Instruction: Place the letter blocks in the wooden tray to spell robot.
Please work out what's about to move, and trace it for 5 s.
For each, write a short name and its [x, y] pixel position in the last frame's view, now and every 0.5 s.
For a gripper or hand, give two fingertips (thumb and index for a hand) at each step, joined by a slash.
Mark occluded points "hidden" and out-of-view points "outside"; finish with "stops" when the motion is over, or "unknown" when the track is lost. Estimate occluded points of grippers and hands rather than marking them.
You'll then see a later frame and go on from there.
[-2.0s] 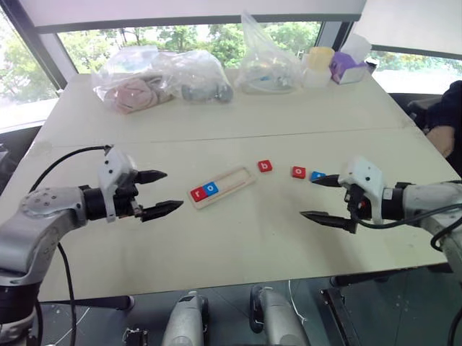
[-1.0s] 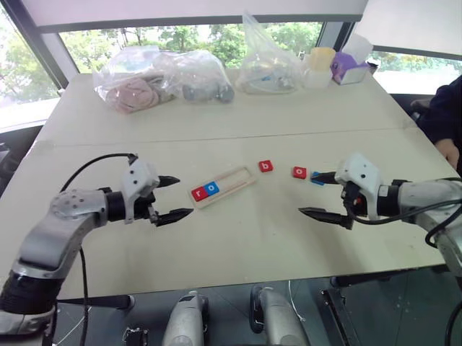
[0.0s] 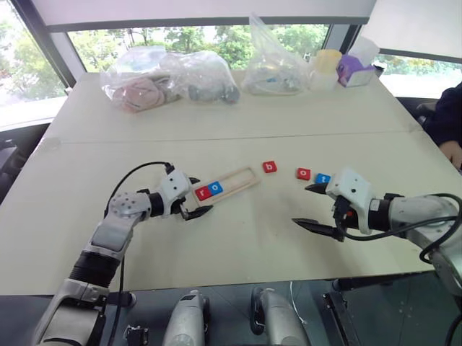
wooden tray: [226, 187] [226, 188] [227, 196] [236, 219] [240, 232] [238, 232] stops
red letter r block: [203, 193] [203, 194] [203, 201] [208, 220] [212, 230] [210, 231] [209, 230] stops
blue letter o block: [215, 188] [216, 189] [216, 196] [223, 218] [227, 229] [226, 229] stops
red letter b block: [269, 167] [268, 167] [267, 168] [269, 168] [269, 168] [267, 167] [266, 167] [262, 166] [267, 169] [289, 189] [297, 213]
left gripper: [201, 180]/[214, 206] [202, 185]/[213, 206] [204, 194]/[211, 213] [211, 212]/[215, 235] [215, 222]/[217, 248] [215, 221]/[217, 257] [189, 199]/[199, 233] [192, 197]/[202, 233] [193, 198]/[203, 234] [195, 209]/[202, 248] [197, 212]/[201, 250]
right gripper: [304, 188]/[292, 220] [305, 187]/[292, 219] [305, 186]/[292, 217] [302, 184]/[288, 215] [300, 183]/[287, 215] [295, 173]/[279, 203] [267, 165]/[253, 174] [264, 160]/[251, 172] [268, 165]/[260, 173] [291, 184]/[281, 191] [296, 208]/[289, 215]
human hand: [452, 160]/[460, 170] [448, 158]/[455, 169] [447, 158]/[454, 169] [447, 157]/[455, 168] [448, 156]/[455, 167] [441, 151]/[445, 159] [440, 149]/[445, 157] [434, 146]/[439, 154] [434, 146]/[439, 155] [437, 148]/[443, 157] [437, 148]/[443, 157]

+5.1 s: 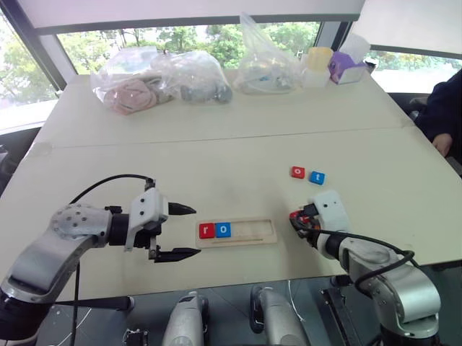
red letter b block: [298, 218] [298, 219] [300, 219] [297, 218] [279, 216] [244, 224] [241, 226] stops
left gripper: [197, 212]/[201, 250] [198, 210]/[203, 249] [196, 212]/[202, 249] [196, 201]/[201, 238] [195, 208]/[200, 246] [191, 220]/[193, 260] [191, 218]/[194, 258] [191, 216]/[195, 255] [192, 217]/[198, 255] [194, 215]/[199, 253] [196, 212]/[201, 251]
right gripper: [297, 213]/[290, 220] [301, 204]/[285, 229] [295, 201]/[292, 232] [293, 204]/[294, 232] [279, 208]/[278, 224] [244, 216]/[243, 233] [241, 218]/[240, 235] [239, 220]/[238, 236] [238, 213]/[239, 245] [248, 196]/[246, 228] [271, 175]/[259, 197]

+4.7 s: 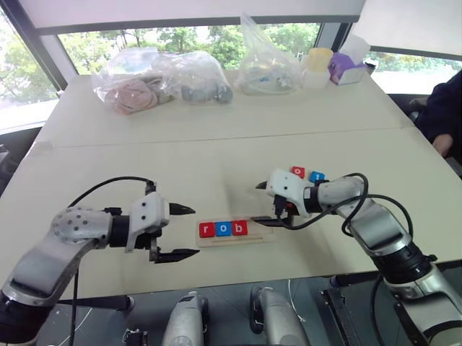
red letter o block: [297, 172] [297, 172] [297, 172] [296, 172] [295, 171] [301, 186] [308, 211] [310, 219] [311, 219] [301, 218] [289, 216]
left gripper: [196, 212]/[200, 251] [196, 213]/[201, 251] [199, 209]/[204, 248] [202, 209]/[207, 248] [201, 209]/[207, 248] [201, 209]/[207, 248] [203, 210]/[208, 248] [202, 208]/[207, 246] [204, 206]/[209, 244] [205, 205]/[210, 241] [205, 203]/[211, 239]
right gripper: [255, 187]/[250, 218] [281, 167]/[265, 182] [293, 165]/[275, 178] [296, 163]/[279, 174] [296, 165]/[283, 172] [301, 181]/[291, 187] [308, 206]/[298, 211] [314, 209]/[301, 222] [309, 204]/[305, 233] [299, 204]/[299, 230] [289, 207]/[290, 224]
human hand: [438, 148]/[443, 156] [438, 148]/[443, 156] [436, 146]/[441, 155] [432, 143]/[439, 153] [428, 140]/[435, 150] [429, 141]/[436, 150] [430, 141]/[436, 150] [428, 137]/[435, 146] stops

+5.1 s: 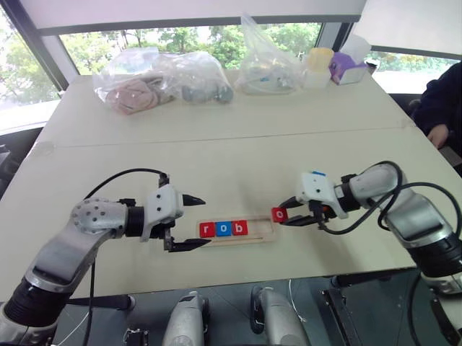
red letter o block: [279, 215] [264, 222] [254, 226] [255, 226] [255, 226] [254, 226] [251, 227] stops
right gripper: [279, 206]/[279, 223] [264, 213]/[264, 231] [255, 217]/[254, 236] [253, 212]/[255, 239] [257, 195]/[257, 227] [262, 192]/[261, 223] [259, 194]/[258, 226] [274, 186]/[268, 211] [301, 171]/[286, 185] [321, 164]/[301, 169] [318, 171]/[303, 177]

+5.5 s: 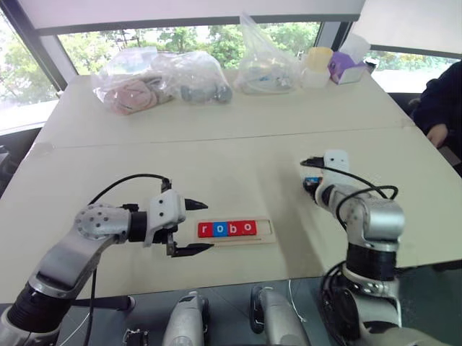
blue letter t block: [313, 182] [302, 206] [302, 211] [303, 211] [303, 212] [292, 212] [278, 219] [269, 222] [267, 226] stops
left gripper: [209, 207]/[214, 244] [209, 208]/[214, 246] [209, 208]/[214, 246] [210, 207]/[215, 245] [211, 206]/[216, 244] [204, 209]/[208, 247] [199, 210]/[204, 248] [200, 207]/[205, 245] [202, 205]/[207, 243] [205, 205]/[210, 243] [206, 206]/[212, 244]
right gripper: [315, 177]/[304, 184] [305, 201]/[295, 207] [301, 203]/[289, 216] [300, 202]/[294, 223] [300, 201]/[301, 230] [290, 202]/[291, 225] [277, 210]/[278, 227] [269, 213]/[270, 231] [267, 217]/[267, 235] stops
human hand: [428, 137]/[435, 147] [427, 136]/[434, 146] [444, 143]/[440, 150] [445, 146]/[443, 153] [441, 148]/[446, 156] stops

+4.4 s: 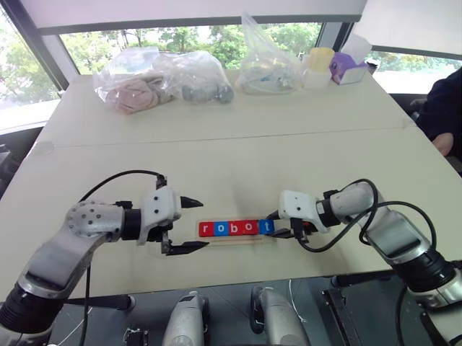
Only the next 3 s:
right gripper: [266, 218]/[266, 235] [265, 218]/[266, 235] [264, 217]/[265, 234] [261, 211]/[264, 244] [269, 173]/[264, 204] [268, 185]/[263, 216] [279, 175]/[271, 205]

